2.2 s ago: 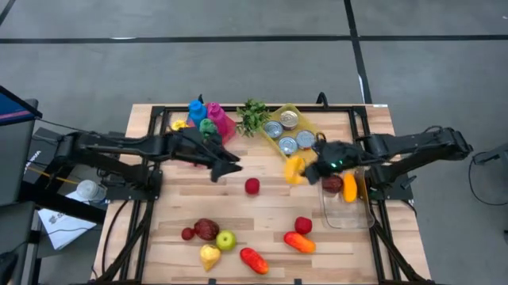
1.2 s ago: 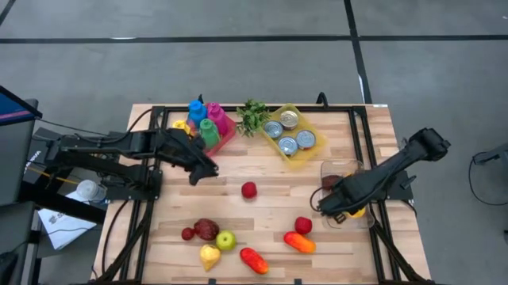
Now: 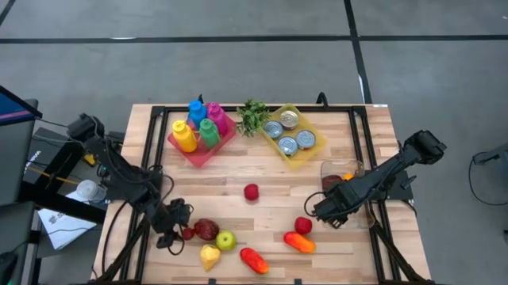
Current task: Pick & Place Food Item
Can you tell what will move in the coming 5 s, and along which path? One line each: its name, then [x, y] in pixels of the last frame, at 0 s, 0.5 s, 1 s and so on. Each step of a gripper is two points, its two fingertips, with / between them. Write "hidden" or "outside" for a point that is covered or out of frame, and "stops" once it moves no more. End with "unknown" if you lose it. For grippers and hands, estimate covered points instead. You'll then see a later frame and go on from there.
small red fruit: [187, 234] [187, 234] [187, 233] [192, 211] [219, 180] [248, 179] [261, 168] [264, 161] [264, 159] [264, 158] [275, 161]
robot's left gripper: [186, 228]/[183, 241] [190, 231]/[187, 243] [190, 231]/[189, 241] [197, 214]/[195, 220] [225, 183]/[221, 186] [260, 177]/[256, 179] [267, 173]/[262, 175] [271, 160]/[266, 161] stops
robot's right gripper: [345, 215]/[356, 204] [343, 216]/[354, 205] [342, 217]/[352, 206] [325, 215]/[333, 203] [290, 187]/[294, 172] [265, 177]/[267, 159] [268, 174]/[268, 155] [267, 173]/[267, 153] [260, 170]/[261, 147] [260, 166]/[261, 147] [262, 167]/[263, 153]

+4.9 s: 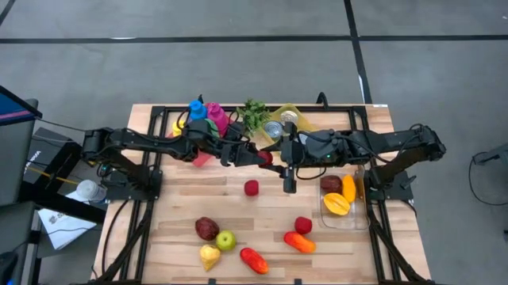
small red fruit: [264, 158] [319, 170] hidden hidden [352, 221] stops
red apple: [251, 188] [251, 188] [251, 188] [251, 188] [251, 188] [249, 188] [252, 184] [248, 170] [245, 160] stops
robot's left gripper: [271, 160]/[266, 162] [265, 173]/[260, 177] [262, 166]/[263, 174] [262, 171]/[264, 183] [257, 176]/[256, 192] [253, 181]/[253, 197] [255, 182]/[255, 195] [254, 169]/[254, 181] [254, 163]/[248, 169] stops
robot's right gripper: [260, 165]/[260, 152] [309, 174]/[312, 164] [342, 190]/[350, 183] [345, 194]/[356, 185] [342, 197]/[354, 186] [340, 198]/[352, 187] [337, 200]/[349, 188] [285, 189]/[289, 172] [266, 163]/[268, 142] [250, 171]/[251, 147] [238, 174]/[238, 149]

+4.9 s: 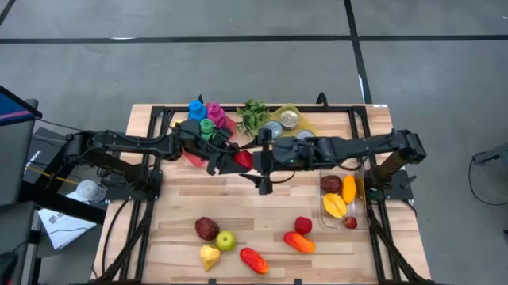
red apple: [243, 161] [243, 162] [254, 164] hidden hidden hidden hidden hidden hidden hidden hidden
robot's left gripper: [253, 165]/[248, 171] [253, 166]/[248, 171] [252, 169]/[244, 175] [249, 171]/[237, 178] [249, 171]/[238, 177] [233, 196]/[222, 198] [202, 204]/[197, 217] [204, 214]/[197, 233] [211, 214]/[205, 232] [213, 224]/[205, 242] [207, 222]/[198, 239]
robot's right gripper: [240, 173]/[240, 148] [239, 173]/[239, 151] [249, 172]/[249, 152] [323, 191]/[331, 175] [347, 211]/[356, 198] [345, 215]/[357, 199] [340, 219]/[352, 200] [336, 222]/[347, 204] stops

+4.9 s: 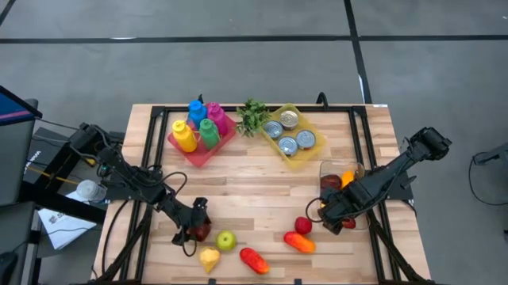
dark red wrinkled fruit: [200, 230] [205, 209] [213, 179] [230, 149] [248, 144] [260, 146] [261, 149] [285, 163] [325, 186] hidden hidden
robot's left gripper: [208, 223]/[199, 240] [209, 216]/[203, 232] [222, 168]/[221, 181] [234, 136]/[231, 141] [260, 136]/[254, 140] [270, 137]/[266, 141] [271, 137]/[266, 141] [259, 136]/[253, 142] [226, 124]/[219, 133] [223, 124]/[216, 133] [218, 176]/[213, 190]
robot's right gripper: [333, 222]/[344, 204] [333, 222]/[344, 204] [320, 217]/[329, 198] [284, 177]/[289, 152] [264, 155]/[271, 127] [263, 159]/[268, 131] [264, 155]/[268, 137] [282, 166]/[285, 148] [326, 189]/[334, 178] [337, 211]/[346, 200] [336, 224]/[348, 207]

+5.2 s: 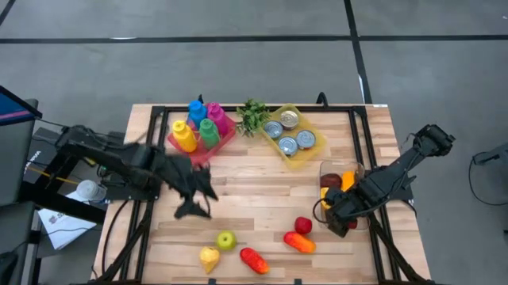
green apple: [225, 240] [225, 240] [227, 241] [227, 236] [244, 201] [256, 165] [259, 160] [272, 163] [297, 169] [322, 175] [337, 182]
robot's left gripper: [217, 199]/[211, 215] [229, 235]/[222, 255] [237, 235]/[231, 254] [235, 228]/[232, 245] [250, 203]/[252, 219] [260, 154]/[259, 156] [263, 150]/[258, 148] [276, 154]/[270, 153] [283, 158]/[277, 156] [272, 159]/[264, 162] [243, 144]/[238, 152]
robot's right gripper: [337, 226]/[347, 209] [341, 231]/[347, 211] [338, 237]/[344, 217] [343, 240]/[346, 219] [333, 233]/[338, 212] [290, 193]/[294, 166] [273, 180]/[276, 151] [268, 178]/[271, 148] [270, 177]/[271, 154] [300, 193]/[298, 170] [338, 194]/[347, 181]

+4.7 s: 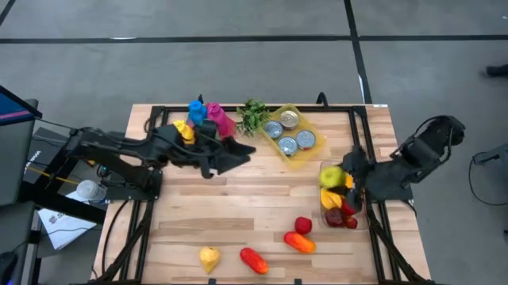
small red fruit: [351, 222] [351, 222] [350, 223] [348, 226] [342, 231] [349, 223] [353, 219] stops
red apple: [350, 207] [350, 207] [349, 207] [346, 211] [341, 216] [346, 208] [350, 203] stops
dark red wrinkled fruit: [335, 217] [335, 217] [334, 217] [330, 219] [324, 226] [331, 218] [336, 214] stops
green apple: [333, 177] [341, 184] [346, 190] [342, 190] [337, 196] hidden hidden hidden hidden hidden hidden
yellow pear: [209, 258] [209, 258] [209, 258] [209, 258] [209, 258] [209, 259] [209, 259] [209, 258] [211, 245] [218, 211] [225, 177]
clear plastic container: [344, 196] [344, 196] [344, 196] [342, 198] [335, 203] [340, 196] [343, 192] stops
robot's left gripper: [258, 152]/[253, 159] [240, 145]/[237, 154] [239, 156]/[237, 167] [227, 212]/[221, 229] [219, 251]/[212, 270] [216, 249]/[210, 267] [211, 247]/[206, 265] [210, 249]/[204, 267] [211, 247]/[205, 264] [218, 241]/[217, 254] [234, 194]/[234, 201]
robot's right gripper: [324, 188]/[326, 170] [352, 192]/[364, 181] [348, 196]/[362, 184] [343, 203]/[357, 187] [338, 209]/[350, 193] [348, 201]/[364, 188] [346, 201]/[361, 186] [341, 200]/[355, 185] [340, 200]/[354, 184] [340, 200]/[354, 184] [335, 203]/[347, 186]

